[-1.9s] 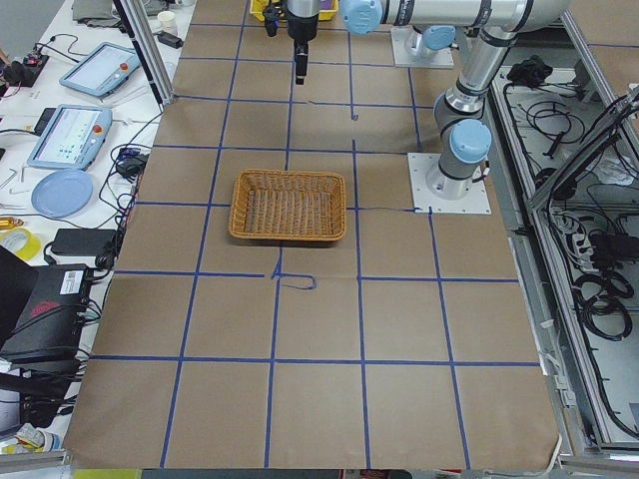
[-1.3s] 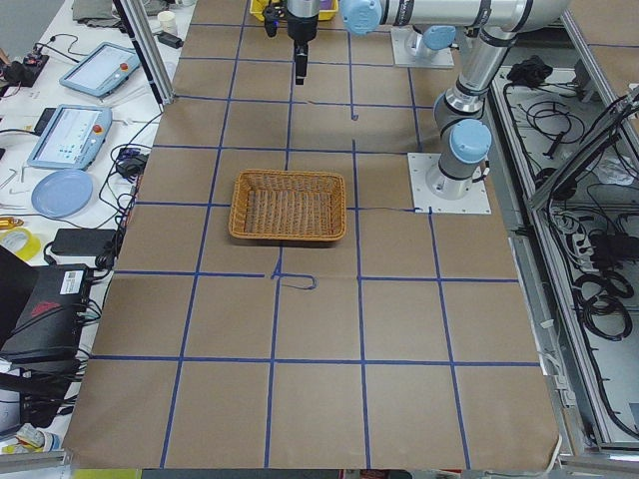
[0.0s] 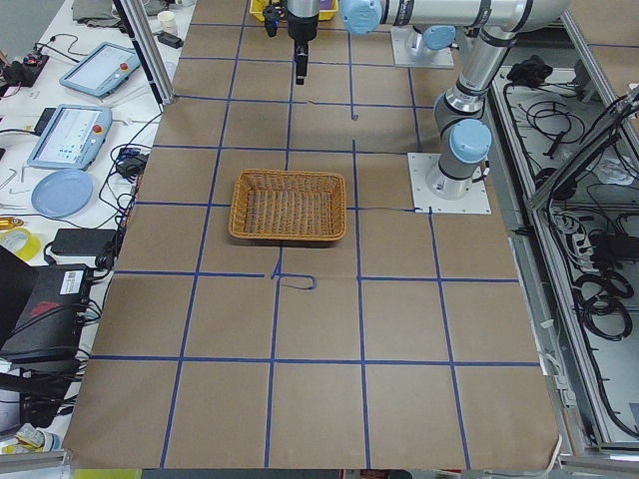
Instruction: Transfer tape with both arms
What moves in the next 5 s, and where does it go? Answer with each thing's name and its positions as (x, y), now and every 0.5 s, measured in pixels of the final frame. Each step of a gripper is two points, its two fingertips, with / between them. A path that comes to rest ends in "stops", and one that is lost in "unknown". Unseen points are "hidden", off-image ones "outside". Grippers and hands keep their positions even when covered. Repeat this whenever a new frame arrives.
robot's right gripper: outside outside outside outside outside outside (291, 6)/(294, 1) (293, 2)/(294, 0) outside (284, 17)/(285, 15) (270, 66)/(271, 62)

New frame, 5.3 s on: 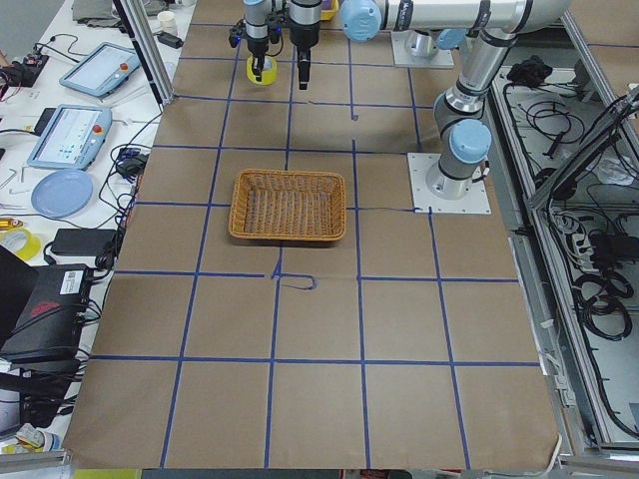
yellow tape roll: (262, 70) (259, 78) (258, 88) (258, 97) (258, 97) (259, 96) (261, 96) (262, 96) (260, 96) (258, 97) (261, 116)
robot's left gripper: (303, 90)/(302, 70) (303, 90)/(301, 70) (303, 90)/(302, 70) (300, 97)/(299, 77) (274, 126)/(270, 107) (257, 120)/(250, 103) (255, 113)/(247, 97) (263, 111)/(256, 97) (265, 109)/(258, 94) (263, 107)/(260, 101) (252, 115)/(252, 111)
robot's right gripper: (260, 81)/(261, 78) (255, 102)/(256, 99) (256, 106)/(257, 102) (254, 91)/(258, 77) (267, 49)/(271, 35) (295, 13)/outside (308, 16)/(308, 2) (309, 13)/outside stops

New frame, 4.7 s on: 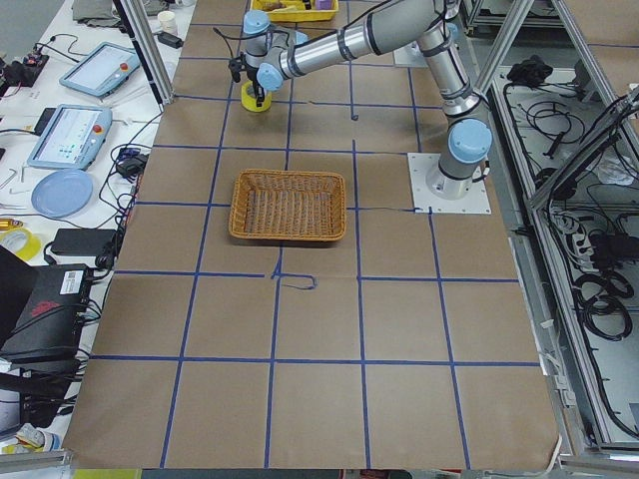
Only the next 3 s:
yellow tape roll: (257, 97) (264, 132) (272, 167) (279, 201) (280, 206) stops
robot's left gripper: (258, 108)/(257, 104) (249, 126)/(250, 122) (261, 174)/(262, 170) (274, 215)/(276, 210) (271, 213)/(277, 195) (259, 142)/(267, 121) (272, 77)/(275, 58)
robot's right gripper: (308, 11)/outside (308, 9)/outside (308, 4)/outside outside stops

